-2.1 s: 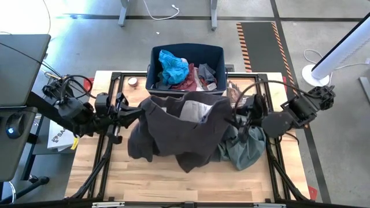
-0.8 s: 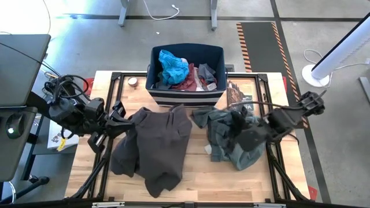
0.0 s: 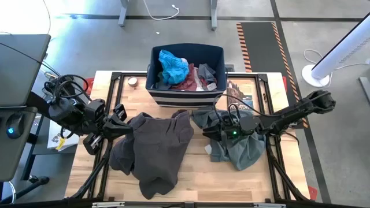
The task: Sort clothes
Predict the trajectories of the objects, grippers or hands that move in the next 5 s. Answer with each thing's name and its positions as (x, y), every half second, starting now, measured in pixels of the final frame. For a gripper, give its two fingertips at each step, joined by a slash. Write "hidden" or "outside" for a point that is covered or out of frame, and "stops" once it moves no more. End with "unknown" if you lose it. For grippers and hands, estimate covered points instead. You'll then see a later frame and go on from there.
dark grey shorts: (154, 150) (154, 150) (155, 150) (154, 150) (148, 151) (143, 151) (148, 145) (155, 139) (142, 129) (137, 130) (139, 126)
robot's left gripper: (133, 130)/(133, 130) (133, 130)/(133, 130) (133, 131)/(133, 131) (133, 131)/(133, 131) (126, 131)/(126, 131) (121, 126)/(121, 126) (117, 125)/(117, 125) (113, 120)/(113, 120) (123, 102)/(123, 102) (122, 100)/(122, 100) (114, 98)/(114, 98)
robot's right gripper: (202, 134)/(203, 130) (201, 124)/(202, 121) (190, 123)/(191, 120) (189, 124)/(186, 123) (185, 129)/(182, 127) (178, 129)/(178, 129) (178, 126)/(178, 126) (191, 118)/(191, 118) (208, 100)/(208, 100) (195, 123)/(195, 121) (188, 125)/(189, 120)

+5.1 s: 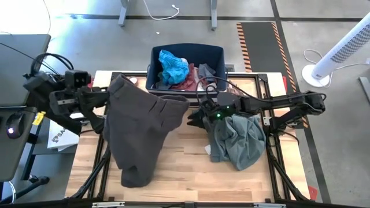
dark grey shorts: (140, 125) (135, 125) (131, 122) (132, 120) (134, 124) (132, 133) (135, 128) (160, 116) (166, 92) (168, 115) (167, 108)
robot's left gripper: (111, 96)/(111, 96) (105, 92)/(105, 92) (96, 87)/(96, 87) (96, 86)/(96, 86) (99, 89)/(99, 89) (101, 98)/(101, 98) (96, 100)/(96, 100) (109, 99)/(109, 99) (100, 56)/(100, 56) (102, 82)/(102, 82) (111, 90)/(111, 90)
robot's right gripper: (187, 123)/(188, 118) (184, 111)/(184, 104) (186, 111)/(184, 105) (185, 109)/(184, 101) (185, 106)/(184, 96) (171, 111)/(169, 101) (170, 109)/(170, 109) (195, 87)/(195, 87) (219, 41)/(219, 41) (212, 76)/(212, 76) (214, 73)/(214, 73)

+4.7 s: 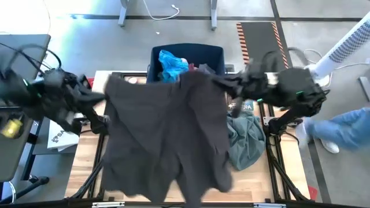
dark grey shorts: (168, 136) (166, 90) (169, 117) (173, 143) (174, 159) (173, 159) (173, 159) (173, 159) (172, 151) (172, 128) (166, 112)
robot's left gripper: (106, 94)/(106, 94) (113, 93)/(113, 93) (136, 151)/(136, 151) (136, 163)/(136, 163) (136, 163)/(136, 163) (134, 163)/(134, 163) (134, 166)/(134, 166) (134, 166)/(134, 166) (137, 162)/(137, 162) (133, 132)/(133, 132) (145, 103)/(145, 103)
robot's right gripper: (214, 79)/(214, 79) (210, 81)/(210, 81) (204, 143)/(204, 143) (210, 157)/(210, 156) (213, 168)/(216, 163) (219, 177)/(223, 168) (218, 170)/(223, 162) (210, 168)/(214, 161) (205, 163)/(205, 162) (208, 112)/(208, 112) (190, 94)/(190, 94)

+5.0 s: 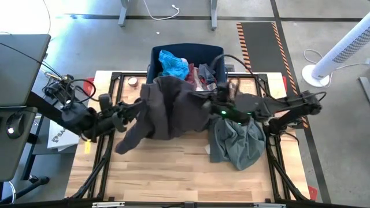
dark grey shorts: (166, 112) (172, 116) (165, 116) (168, 119) (170, 119) (170, 120) (172, 117) (175, 116) (177, 119) (179, 122) (179, 128)
robot's left gripper: (145, 103)/(145, 103) (157, 103)/(157, 103) (157, 100)/(157, 100) (157, 99)/(157, 99) (158, 98)/(158, 98) (161, 97)/(161, 97) (163, 111)/(162, 113) (136, 96)/(136, 103) (133, 96)/(135, 106) (136, 98)/(138, 108) (148, 96)/(150, 106)
robot's right gripper: (190, 94)/(190, 94) (164, 93)/(164, 93) (159, 96)/(159, 94) (157, 100)/(160, 93) (156, 99)/(160, 92) (156, 95)/(160, 89) (162, 86)/(162, 85) (173, 90)/(174, 90) (180, 97)/(180, 97) (183, 100)/(183, 99) (184, 103)/(184, 103)

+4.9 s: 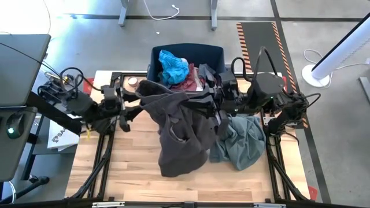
dark grey shorts: (180, 127) (175, 132) (180, 128) (173, 125) (166, 121) (158, 109) (161, 132) (166, 167) (169, 166) (165, 153) (165, 154)
robot's left gripper: (146, 95)/(148, 104) (154, 111)/(150, 122) (147, 116)/(142, 127) (153, 108)/(149, 120) (143, 103)/(143, 104) (138, 88)/(138, 89) (142, 121)/(141, 122) (143, 172)/(142, 172) (148, 166)/(148, 166) (141, 144)/(141, 144) (144, 140)/(145, 140)
robot's right gripper: (184, 101)/(184, 101) (185, 105)/(185, 104) (190, 100)/(190, 100) (190, 94)/(190, 93) (187, 99)/(187, 98) (180, 90)/(180, 90) (174, 133)/(174, 133) (180, 169)/(180, 169) (180, 153)/(181, 153) (178, 135)/(178, 135) (177, 134)/(177, 134)

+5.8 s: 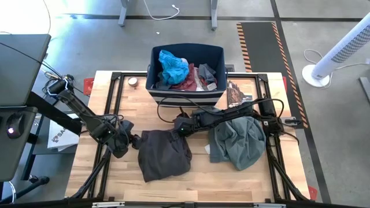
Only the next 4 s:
robot's left gripper: (138, 137)/(143, 139) (132, 142)/(139, 144) (137, 148)/(144, 149) (137, 149)/(145, 151) (140, 152)/(147, 155) (140, 151)/(148, 153) (141, 150)/(143, 151) (147, 153)/(148, 153) (154, 152)/(154, 152)
robot's right gripper: (177, 133)/(177, 133) (177, 133)/(177, 133) (176, 132)/(178, 131) (172, 125)/(177, 123) (176, 132)/(181, 130) (183, 143)/(188, 141) (184, 145)/(190, 143) (189, 134)/(194, 132) (194, 122)/(199, 120)

